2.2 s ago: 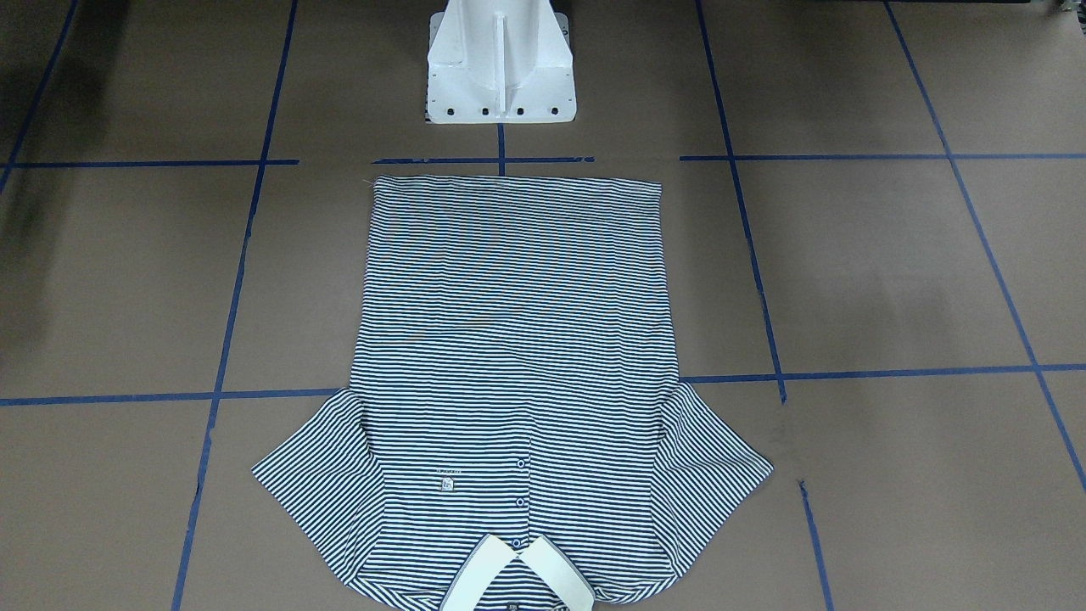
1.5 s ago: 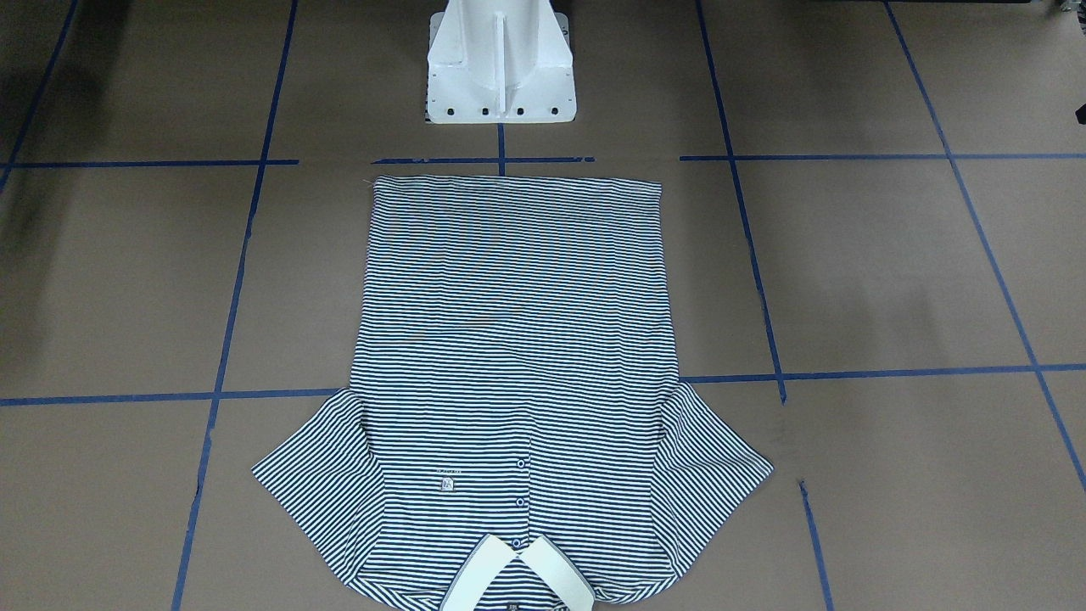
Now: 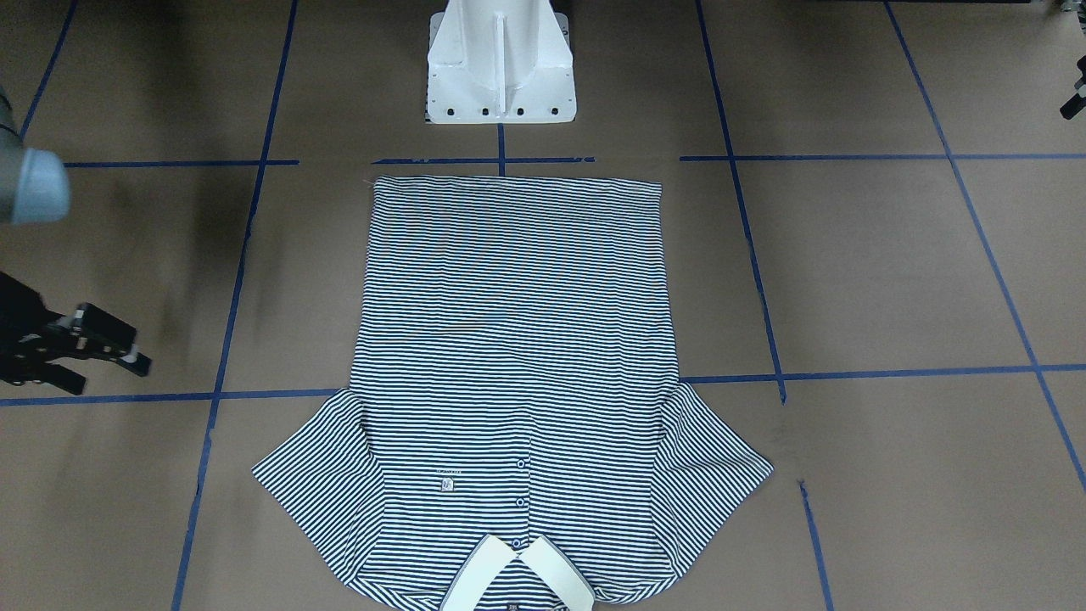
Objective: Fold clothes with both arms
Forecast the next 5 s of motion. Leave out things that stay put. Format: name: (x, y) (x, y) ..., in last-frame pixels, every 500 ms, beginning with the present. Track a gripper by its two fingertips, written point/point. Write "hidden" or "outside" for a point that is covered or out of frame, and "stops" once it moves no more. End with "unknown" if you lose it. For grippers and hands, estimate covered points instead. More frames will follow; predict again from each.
robot's right gripper: (146, 370)/(82, 389) (287, 434)/(234, 435) (279, 479)/(234, 475) (280, 481)/(242, 478) (272, 476)/(239, 472) (256, 475)/(256, 475) (275, 479)/(275, 479) (278, 481)/(263, 479) (281, 483)/(238, 479) (270, 484)/(246, 481) (272, 483)/(272, 483)

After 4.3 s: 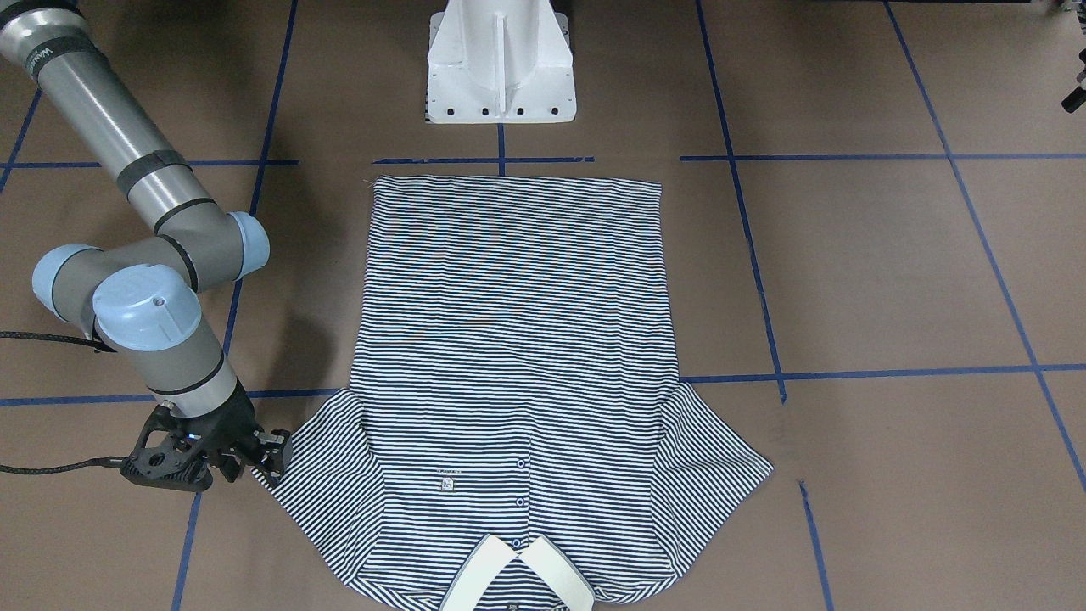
robot's left gripper: outside/(1065, 114) outside/(1065, 113) outside/(1065, 113) outside/(1065, 113) outside/(1065, 115) outside/(1075, 137) (1079, 274)/(1014, 247) (928, 388)/(864, 384) (842, 454)/(783, 454) (801, 472)/(756, 470) (780, 464)/(744, 461)
robot's right gripper: (277, 484)/(238, 479) (262, 483)/(261, 482) (303, 482)/(302, 482) (388, 483)/(388, 483) (407, 491)/(405, 491) (431, 501)/(397, 495) (404, 499)/(331, 495) (221, 476)/(142, 491) (110, 417)/(38, 442) (92, 407)/(23, 433) (97, 408)/(27, 435)

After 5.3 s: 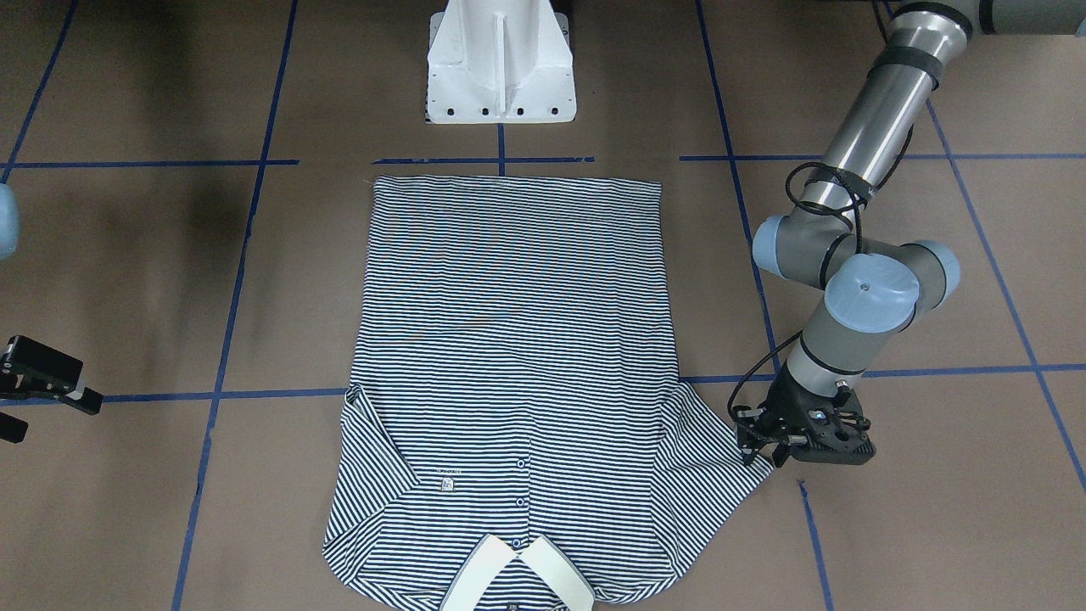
robot's left gripper: (774, 464)/(744, 461) (746, 469)/(746, 469) (686, 452)/(685, 452) (630, 450)/(630, 450) (631, 476)/(629, 477) (635, 441)/(592, 440) (657, 369)/(609, 360) (663, 364)/(616, 355) (667, 367)/(620, 359) stops
robot's right gripper: (97, 408)/(27, 435) (95, 410)/(25, 436) (97, 414)/(28, 438) (102, 417)/(33, 440) (110, 415)/(42, 438) (213, 405)/(144, 419) (389, 276)/(333, 275) (413, 182)/(370, 171) (408, 181)/(371, 168) (409, 187)/(375, 174) (403, 191)/(378, 181)

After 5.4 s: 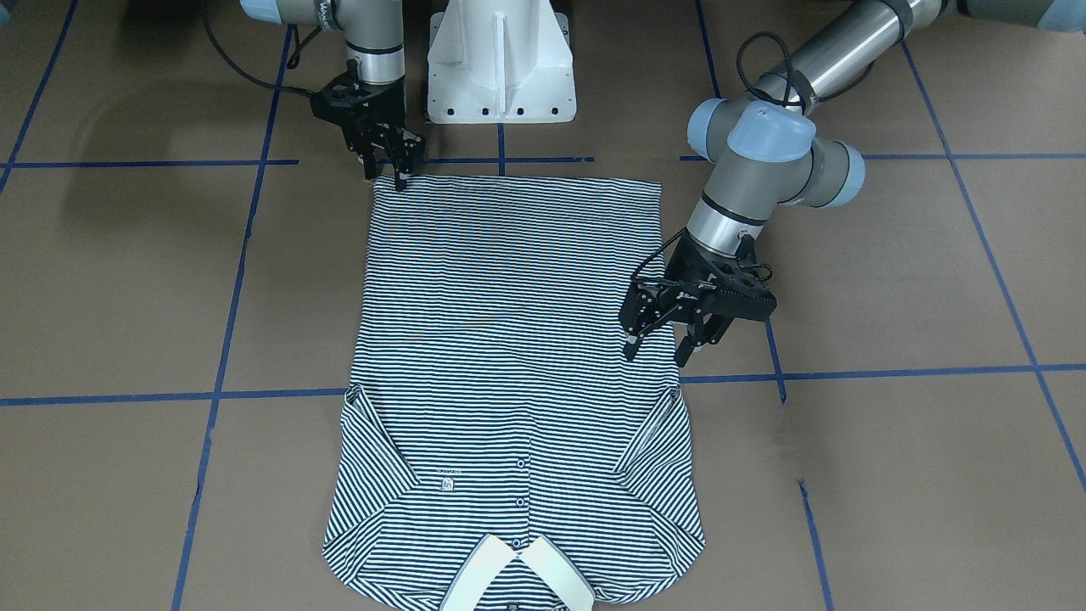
striped polo shirt: (516, 401) (516, 401) (516, 401) (516, 401) (516, 401) (516, 401) (516, 401) (516, 401) (513, 396) (505, 383) (496, 370)
robot's left gripper: (675, 366)/(628, 359) (675, 365)/(628, 358) (671, 337)/(628, 333) (660, 231)/(622, 231) (658, 178)/(623, 183) (662, 184)/(629, 190) (659, 189)/(638, 192) (649, 186)/(648, 186) (641, 169)/(639, 169) (622, 122)/(621, 122) (618, 159)/(617, 159)
robot's right gripper: (401, 192)/(373, 181) (393, 191)/(380, 186) (392, 179)/(392, 179) (391, 173)/(391, 173) (386, 172)/(386, 172) (386, 172)/(386, 172) (387, 171)/(386, 171) (387, 170)/(387, 170) (380, 163)/(379, 163) (346, 120)/(346, 120) (363, 156)/(363, 156)

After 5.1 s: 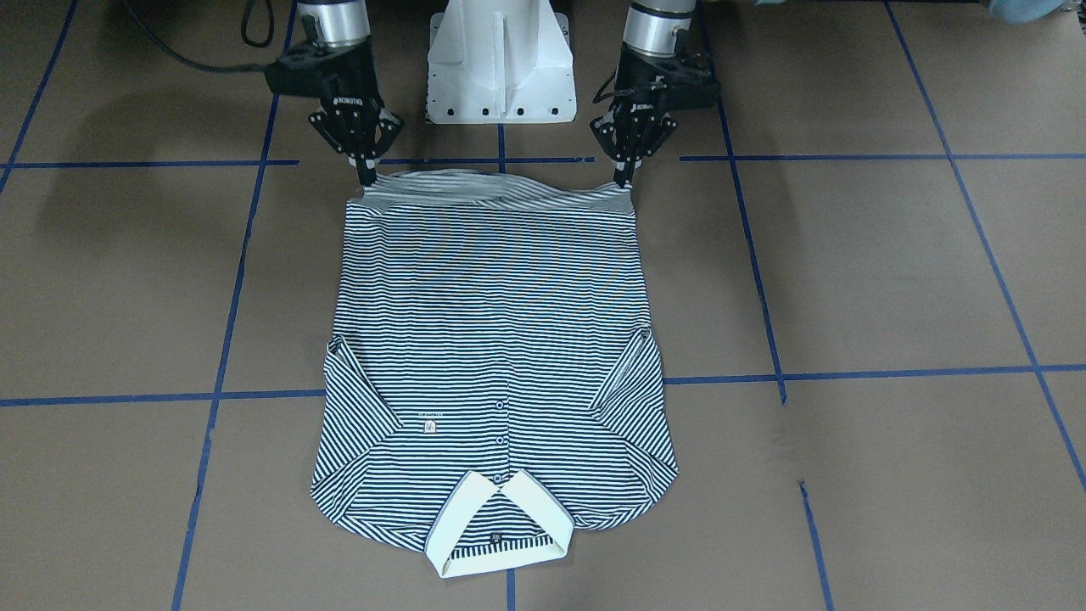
striped polo shirt: (494, 367) (496, 385) (497, 404) (499, 421) (499, 421) (499, 421) (499, 421) (499, 421) (499, 421) (499, 421) (467, 382)
robot's left gripper: (622, 190)/(620, 190) (657, 331)/(655, 331) (694, 409)/(692, 409) (690, 440)/(688, 440) (688, 448)/(680, 450) (682, 445)/(664, 447) (684, 434)/(667, 435) (691, 432)/(674, 433) (694, 433)/(677, 434) (702, 433)/(684, 434) (706, 433)/(688, 435)
robot's right gripper: (370, 191)/(370, 191) (331, 338)/(330, 338) (310, 446)/(310, 446) (314, 471)/(313, 470) (328, 481)/(319, 479) (369, 451)/(333, 445) (361, 343)/(321, 337) (367, 332)/(329, 323) (350, 332)/(327, 326) (344, 320)/(344, 320) (324, 278)/(324, 278)

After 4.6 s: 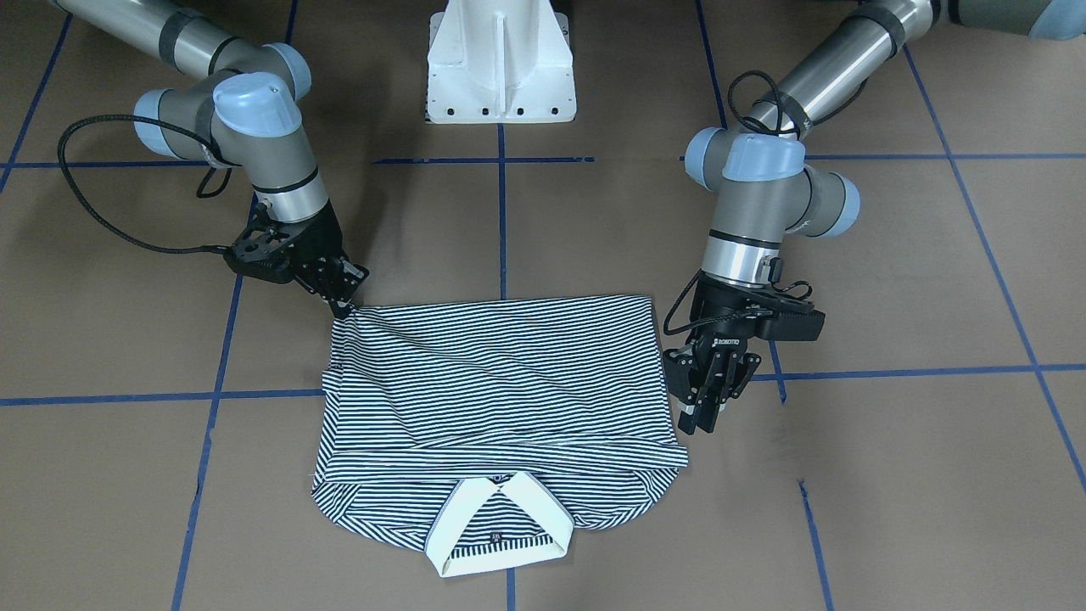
striped polo shirt: (499, 421) (463, 377) (436, 331) (417, 284) (407, 260) (407, 260) (413, 264) (462, 304) (511, 343) (551, 375) (551, 375)
robot's left gripper: (703, 433)/(685, 434) (706, 433)/(688, 435) (702, 431)/(684, 433) (650, 344)/(634, 342) (607, 251)/(584, 255) (594, 243)/(567, 250) (592, 254)/(579, 258) (626, 288)/(625, 288) (672, 423)/(671, 423) (690, 516)/(676, 521) (742, 445)/(715, 450)
robot's right gripper: (345, 318)/(345, 318) (321, 266)/(321, 266) (338, 132)/(338, 132) (365, 82)/(341, 81) (341, 137)/(296, 139) (333, 165)/(285, 167) (331, 171)/(283, 171) (330, 175)/(283, 174) (330, 174)/(283, 175) (348, 180)/(301, 182) (465, 249)/(409, 245)

